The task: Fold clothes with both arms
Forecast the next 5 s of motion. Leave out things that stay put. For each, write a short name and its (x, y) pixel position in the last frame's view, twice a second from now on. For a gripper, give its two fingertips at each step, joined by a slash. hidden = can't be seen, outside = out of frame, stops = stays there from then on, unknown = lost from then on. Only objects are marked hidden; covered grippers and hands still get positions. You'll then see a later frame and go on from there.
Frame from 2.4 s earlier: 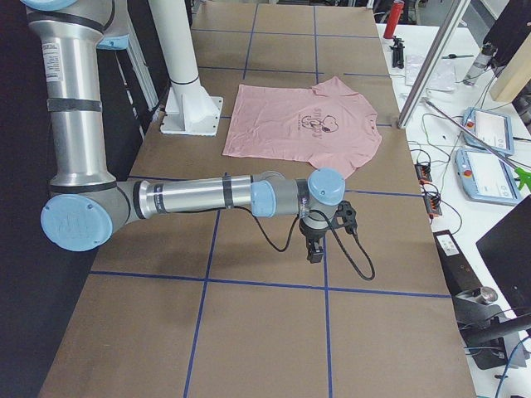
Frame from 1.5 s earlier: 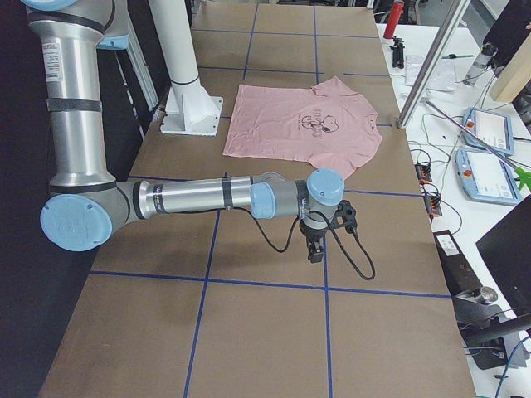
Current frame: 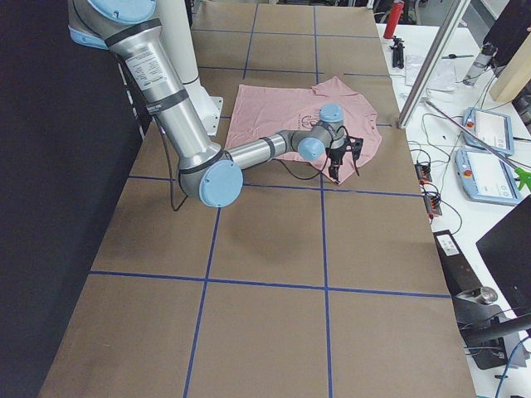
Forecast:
robot's left gripper: (291, 3)/(284, 7) (290, 3)/(283, 6) (290, 3)/(283, 6) (290, 3)/(283, 6) (290, 3)/(283, 6) (288, 2)/(282, 5) (289, 2)/(282, 4) (306, 15)/(302, 17) (321, 50)/(320, 55) (333, 66)/(335, 73) (332, 75)/(334, 81)
robot's right gripper: (339, 165)/(336, 179) (342, 174)/(338, 185) (341, 177)/(338, 186) (340, 179)/(338, 186) (340, 174)/(340, 174) (337, 145)/(337, 146) (345, 138)/(344, 142) (345, 121)/(340, 137) (330, 119)/(326, 138) (324, 117)/(319, 137) (322, 120)/(318, 139)

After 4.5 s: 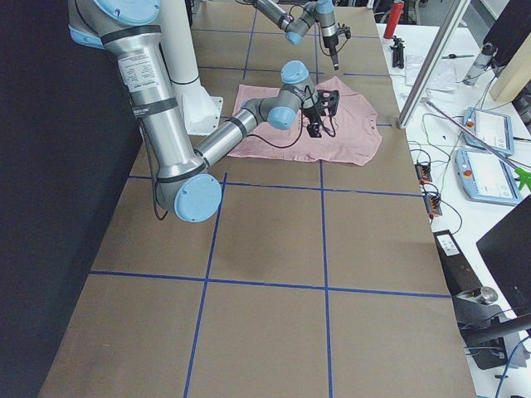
robot's left gripper: (333, 65)/(334, 72) (332, 74)/(334, 80) (331, 78)/(332, 83) (334, 82)/(334, 82) (337, 88)/(337, 88) (343, 96)/(343, 96) (338, 102)/(338, 103) (326, 97)/(327, 101) (312, 88)/(314, 90) (307, 82)/(309, 83) (306, 83)/(309, 84)
robot's right gripper: (324, 117)/(319, 137) (322, 119)/(318, 139) (322, 120)/(317, 140) (321, 124)/(317, 143) (321, 130)/(316, 149) (318, 132)/(314, 150) (317, 132)/(313, 150) (312, 124)/(308, 143) (280, 121)/(271, 135) (244, 135)/(233, 148) (232, 141)/(221, 153)

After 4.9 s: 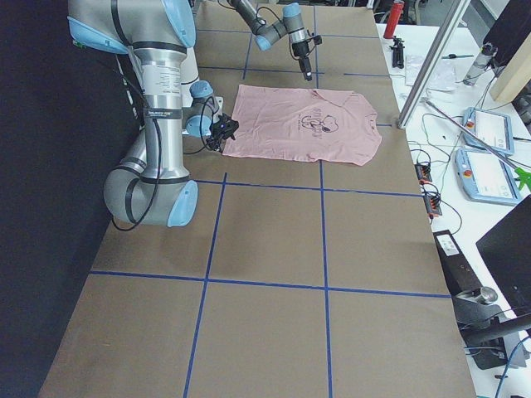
robot's left gripper: (306, 82)/(309, 83) (306, 83)/(309, 85) (306, 83)/(309, 85) (306, 83)/(309, 85) (305, 82)/(308, 83) (283, 79)/(287, 79) (253, 75)/(256, 78) (242, 80)/(245, 84) (242, 85)/(244, 90) (242, 87)/(244, 92) (243, 89)/(243, 90)
robot's right gripper: (234, 140)/(222, 152) (231, 144)/(220, 155) (231, 148)/(220, 158) (229, 152)/(222, 158) (226, 151)/(225, 151) (227, 146)/(227, 146) stops

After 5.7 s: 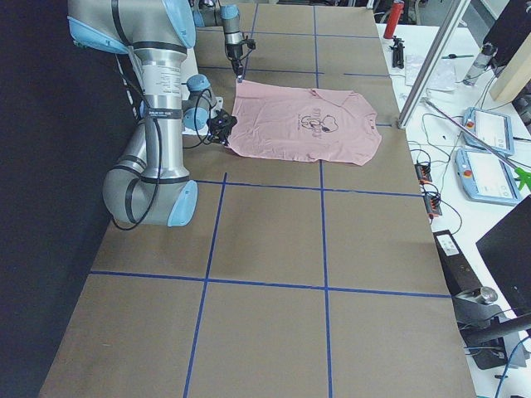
pink T-shirt: (303, 124) (307, 125) (312, 125) (320, 125) (327, 125) (331, 125) stops
robot's left gripper: (240, 85)/(240, 85) (235, 72)/(235, 72) (264, 76)/(264, 77) (305, 75)/(305, 75) (327, 72)/(327, 72) (335, 82)/(335, 83) (339, 82)/(339, 82) stops
robot's right gripper: (227, 145)/(227, 146) (232, 140)/(232, 141) (275, 132)/(275, 133) (319, 137)/(318, 137) (347, 142)/(347, 142) (359, 147)/(359, 147) (365, 149)/(364, 149) (365, 149)/(365, 149) (365, 151)/(365, 151) (368, 146)/(363, 154) (356, 142)/(351, 152)

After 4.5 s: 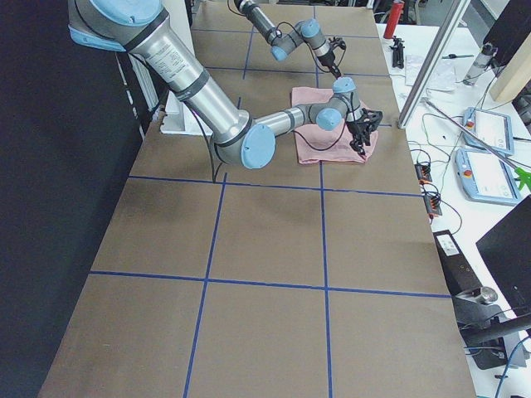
pink T-shirt: (333, 125) (333, 125) (333, 125) (333, 125) (333, 125) (333, 125) (324, 130) (315, 135) (277, 142) (263, 145) (263, 145)
robot's left gripper: (338, 83)/(339, 84) (339, 80)/(341, 82) (339, 80)/(340, 82) (338, 81)/(339, 82) (337, 81)/(339, 82) (337, 81)/(338, 82) (336, 81)/(338, 82) (336, 80)/(337, 82) (329, 84)/(331, 85) (309, 83)/(311, 84) (279, 93)/(282, 96)
robot's right gripper: (367, 147)/(363, 154) (358, 142)/(353, 151) (322, 152)/(315, 163) (306, 151)/(297, 162) (307, 155)/(298, 165) (305, 159)/(302, 163) (304, 159)/(304, 159) (268, 155)/(268, 156) (213, 143)/(213, 143) (215, 138)/(208, 146) (263, 124)/(250, 140)

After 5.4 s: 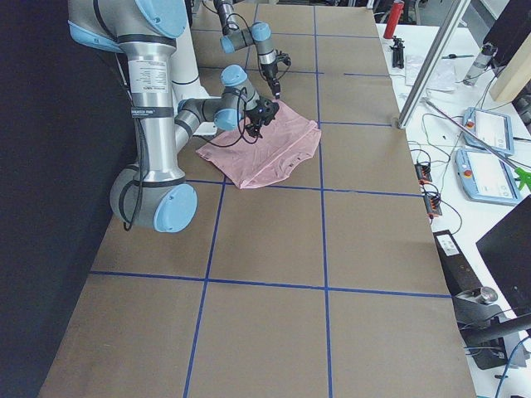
pink T-shirt: (263, 145) (263, 145) (274, 139) (286, 131) (298, 124) (304, 121) (311, 119) (315, 117) stops
robot's left gripper: (274, 98)/(277, 101) (275, 101)/(277, 104) (276, 103)/(276, 103) (291, 94)/(291, 94) (328, 87)/(329, 87) (356, 90)/(356, 90) (357, 89)/(360, 91) (351, 81)/(354, 82) (350, 81)/(353, 82) stops
robot's right gripper: (273, 120)/(262, 137) (273, 120)/(262, 137) (273, 120)/(262, 137) (274, 119)/(262, 136) (273, 115)/(262, 133) (275, 106)/(264, 123) (276, 101)/(266, 117) (279, 110)/(269, 122) (279, 118)/(270, 128) (277, 121)/(267, 132) (276, 123)/(266, 133)

